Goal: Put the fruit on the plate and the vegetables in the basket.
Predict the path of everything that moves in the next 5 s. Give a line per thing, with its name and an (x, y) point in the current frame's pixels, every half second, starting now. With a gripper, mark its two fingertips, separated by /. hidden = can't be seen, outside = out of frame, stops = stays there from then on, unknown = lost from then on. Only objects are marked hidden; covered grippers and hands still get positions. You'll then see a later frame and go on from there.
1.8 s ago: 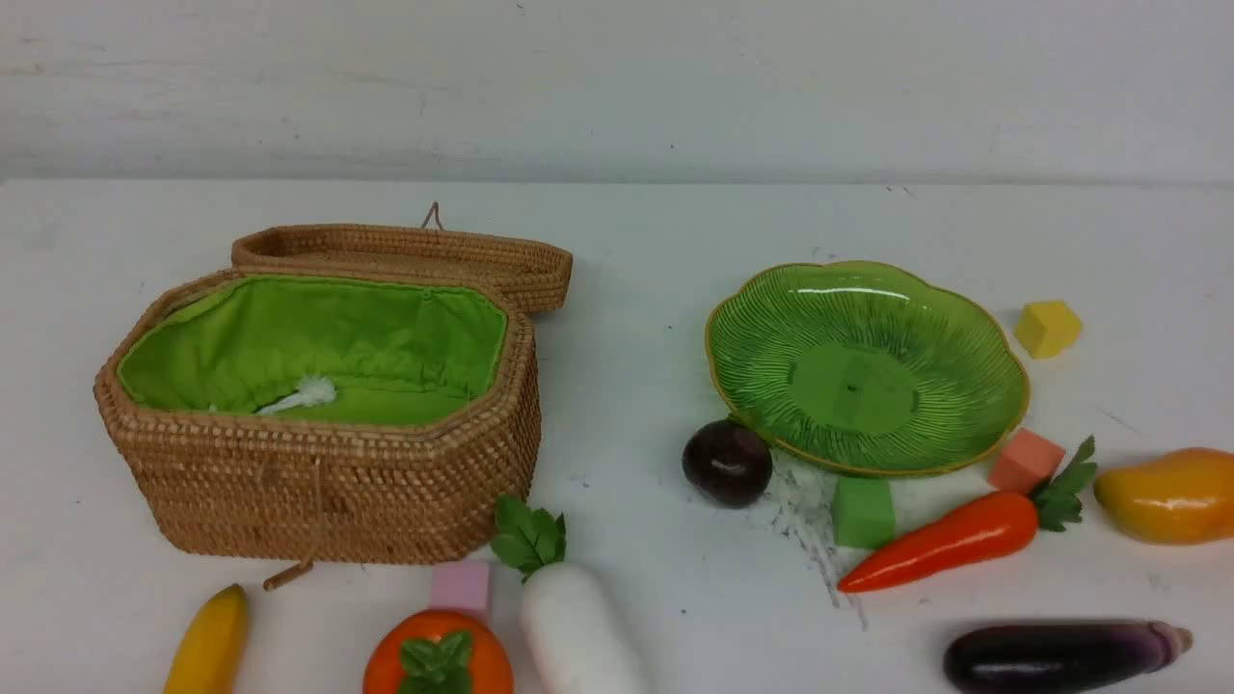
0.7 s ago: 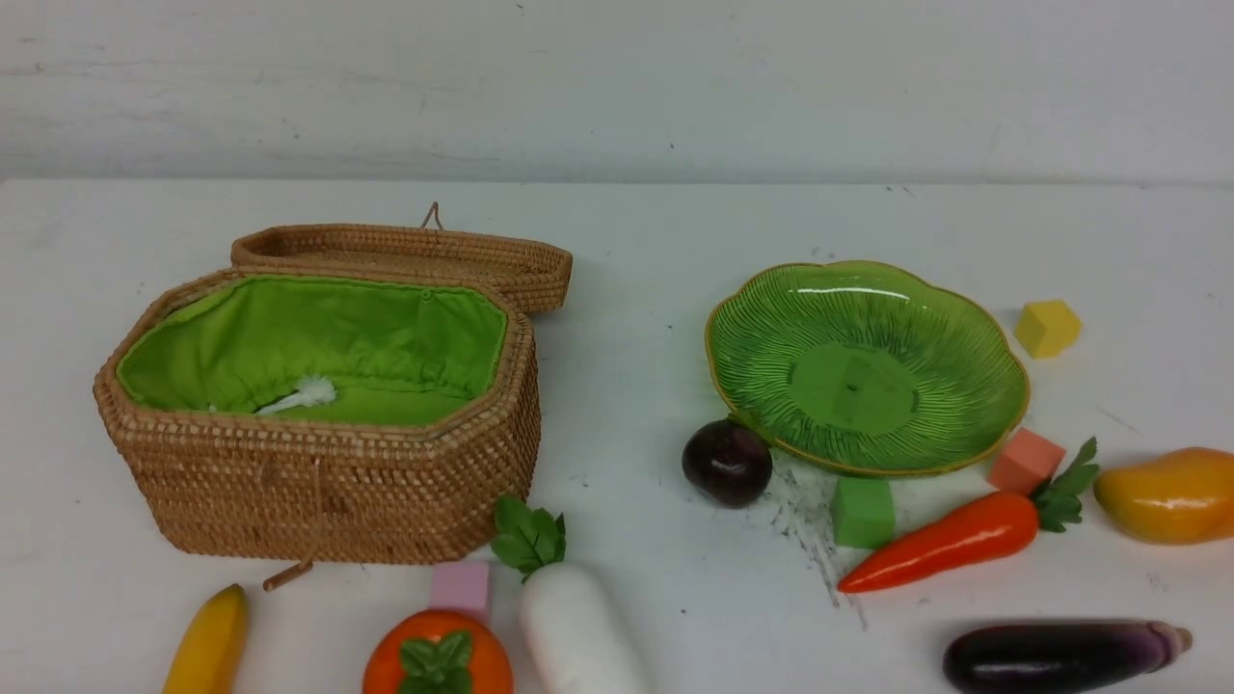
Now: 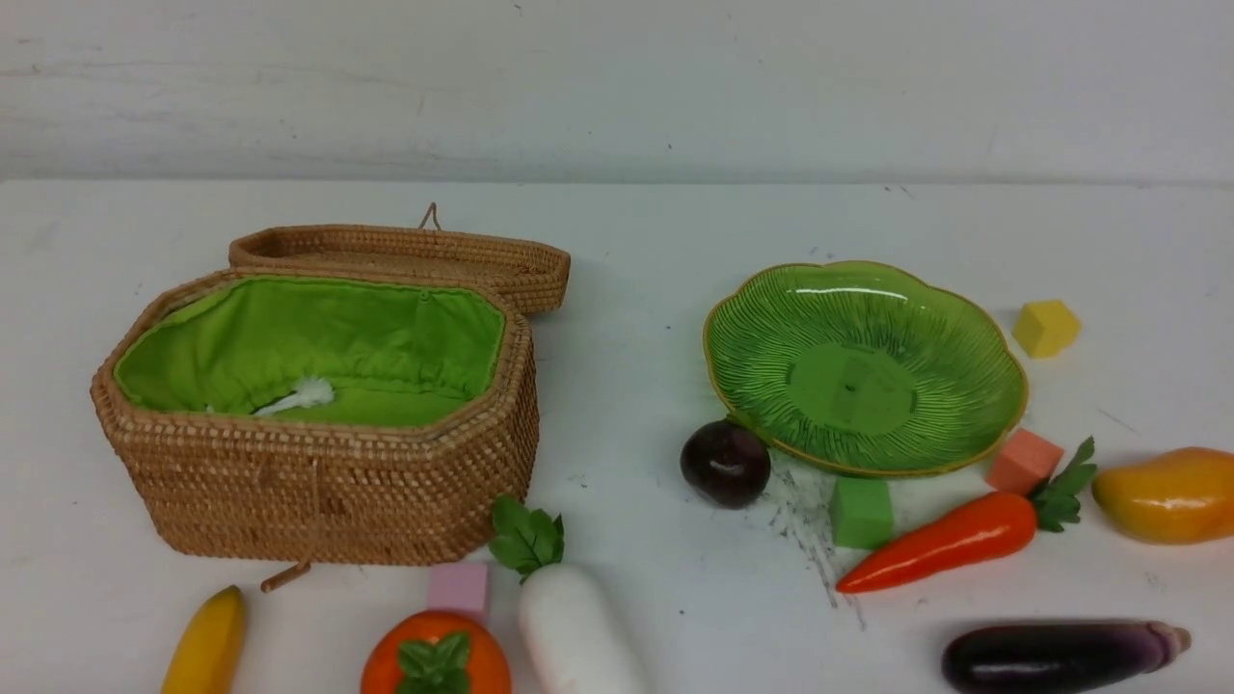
yellow banana: (201, 665) (201, 665) (201, 665) (201, 665) (201, 665) (201, 665) (235, 671) (276, 661) (400, 380) (555, 173) (782, 251)
robot's left gripper: outside outside outside outside outside outside outside outside (108, 263)/(171, 256) (575, 176)/(618, 192) (771, 210)/(808, 232)

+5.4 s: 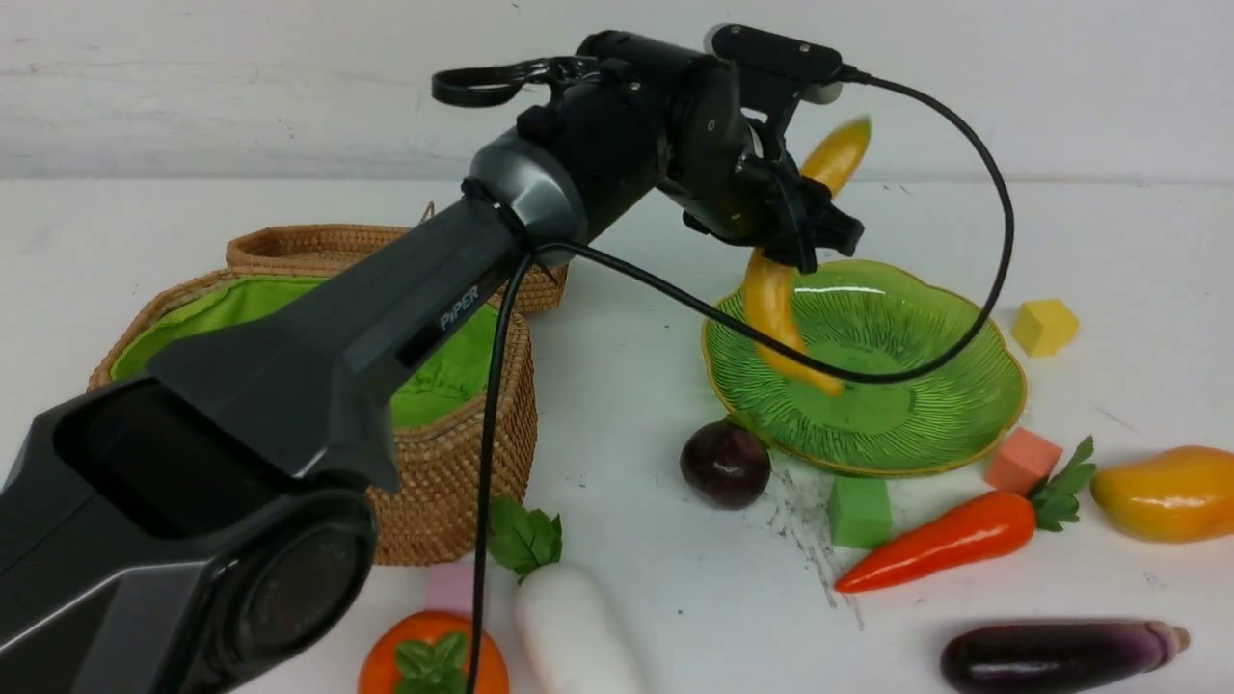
yellow banana: (792, 258) (841, 366) (841, 387) (841, 395) (841, 395) (841, 395) (841, 395) (844, 394) (847, 392) (855, 386) (861, 382)
orange persimmon: (438, 669) (438, 669) (438, 669) (438, 669) (438, 669) (436, 666) (434, 661) (586, 549) (738, 436) (795, 395) (783, 387)
dark purple mangosteen: (727, 463) (738, 474) (741, 474) (742, 474) (742, 474) (742, 474) (742, 474) (739, 477) (736, 481) (756, 482) (753, 483)
robot's left gripper: (765, 224)/(816, 244) (727, 199)/(809, 230) (395, 132)/(515, 180) (324, 692)/outside (314, 683)/(416, 676) outside/(470, 690) outside/(453, 690) (485, 360)/(551, 330) (786, 343)/(850, 324) (753, 395)/(826, 377) (722, 253)/(811, 229)

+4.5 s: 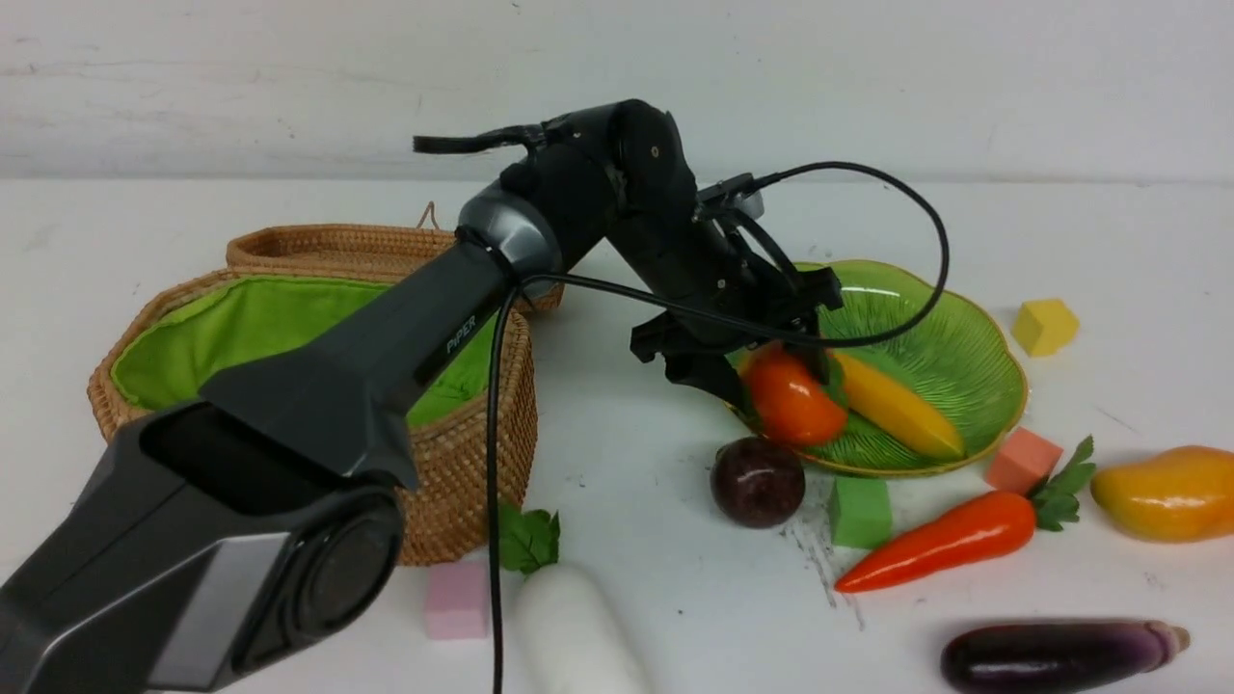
orange persimmon: (794, 395) (783, 386) (771, 377) stops
white radish with green leaves: (575, 625) (578, 624) (582, 623) (523, 505) (455, 369) (398, 281) (370, 323) (342, 365) (322, 395) stops
robot's left gripper: (752, 396)/(828, 377) (716, 224)/(805, 198) (562, 341)/(671, 334) (530, 653)/(629, 645) (556, 662)/(642, 665) (221, 187)/(331, 183) (238, 298)/(317, 272) (239, 296)/(344, 251) outside outside outside

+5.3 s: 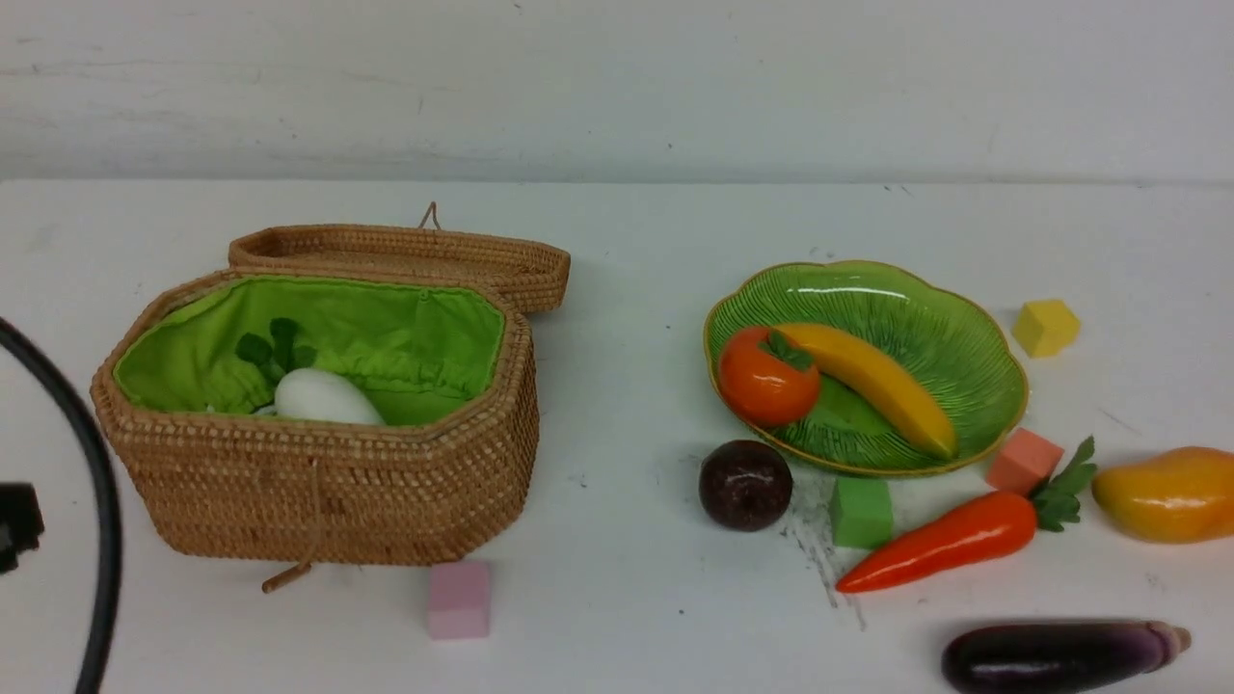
yellow-orange mango: (1176, 497) (1176, 497) (1176, 497) (1176, 497) (1176, 497) (1176, 497) (1176, 497) (1177, 497) (1180, 496) (1184, 496) (1047, 387)
robot's left gripper: (9, 516)/(9, 516) outside outside outside outside stops
robot's right gripper: outside outside outside outside outside outside outside (1199, 378)/outside (1213, 402)/outside (1165, 463)/outside (1127, 262)/(1207, 310)

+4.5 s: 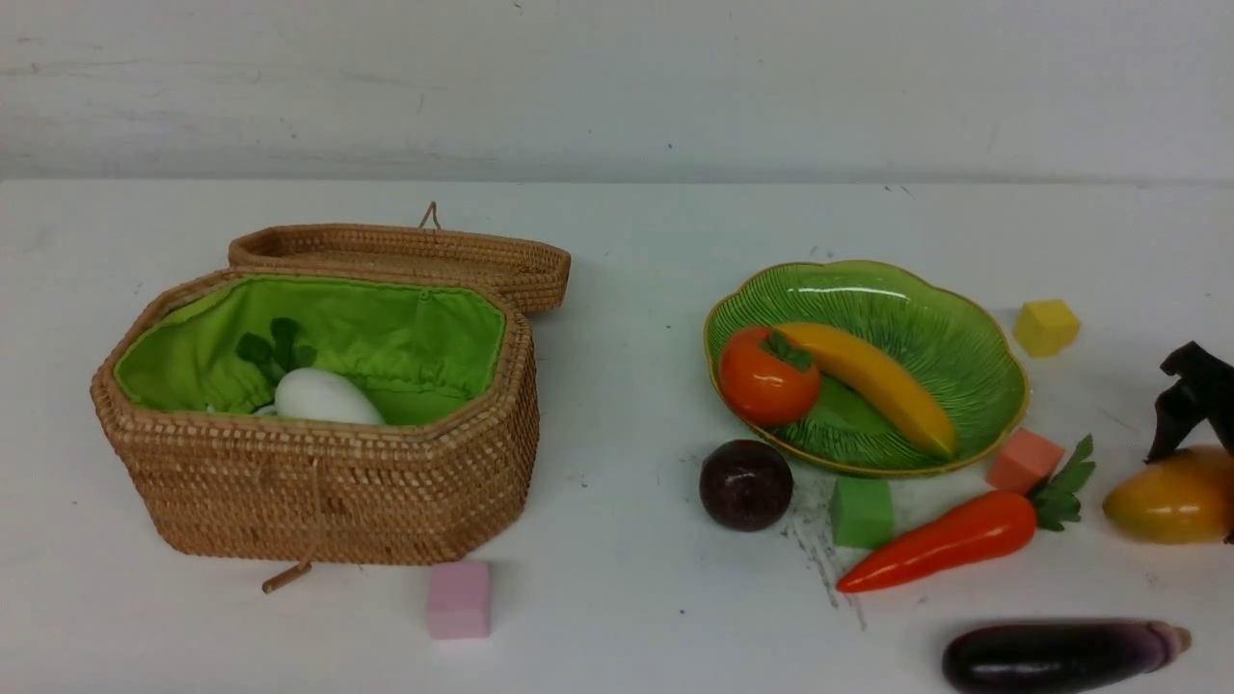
yellow-orange mango: (1184, 495) (1037, 379) (891, 262) (913, 303) (923, 328) stops
dark purple mangosteen: (746, 484) (746, 484) (746, 484) (746, 484) (746, 484) (747, 484) (748, 486) (683, 514) (667, 503) (747, 431) (827, 358)
robot's right gripper: (1162, 468)/outside (1113, 221)/(1192, 266) (845, 265)/(907, 241) (865, 295)/(942, 272) (823, 310)/(893, 309) (717, 454)/(791, 429) (712, 495)/(787, 482) (700, 504)/(715, 501) (698, 481)/(717, 477) (638, 516)/(721, 508) (650, 479)/(719, 465)

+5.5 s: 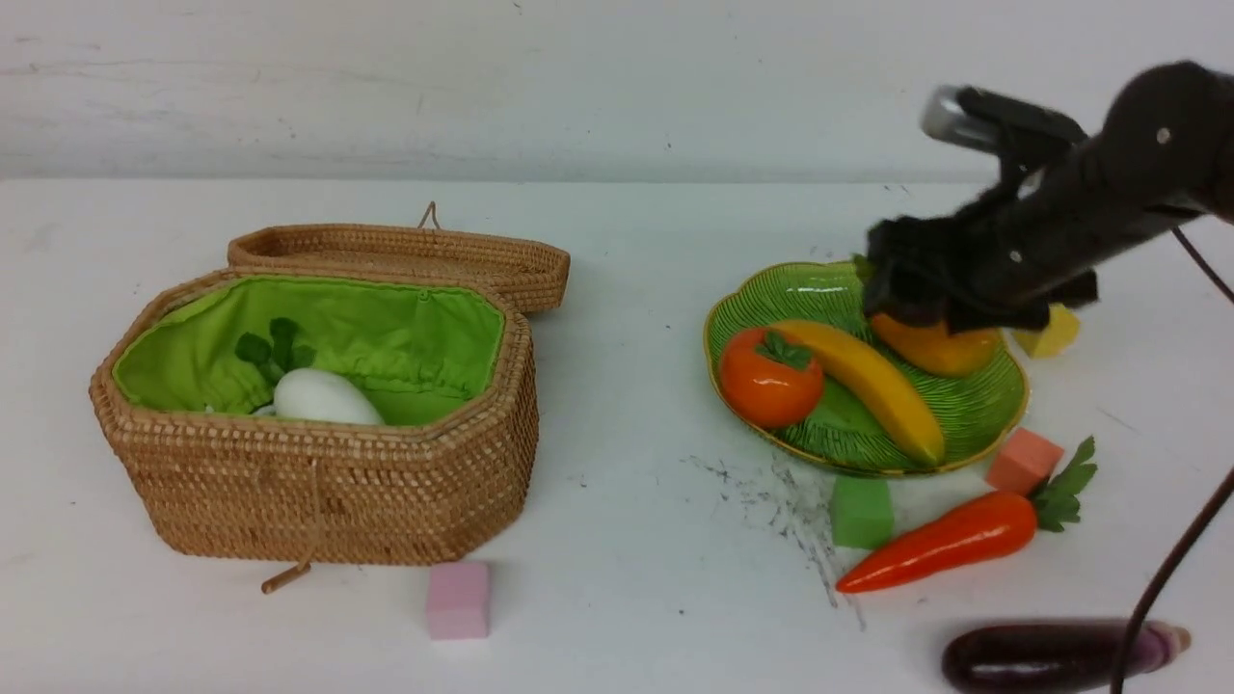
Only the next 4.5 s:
dark purple mangosteen: (906, 285) (964, 363) (951, 391) stops
purple eggplant: (1062, 655) (1062, 655) (1062, 655) (1061, 659) (1059, 669) (890, 528) (610, 286) (430, 314) (384, 399) (384, 401)
robot's right gripper: (870, 307)/(943, 323) (923, 351)/(1012, 379) (984, 360)/(1061, 366) (1109, 613)/(1206, 688) (1050, 644)/outside (913, 504)/(959, 541) (513, 126)/(561, 119) (347, 250)/(405, 218) (497, 170)/(579, 140) (938, 384)/(1024, 399)

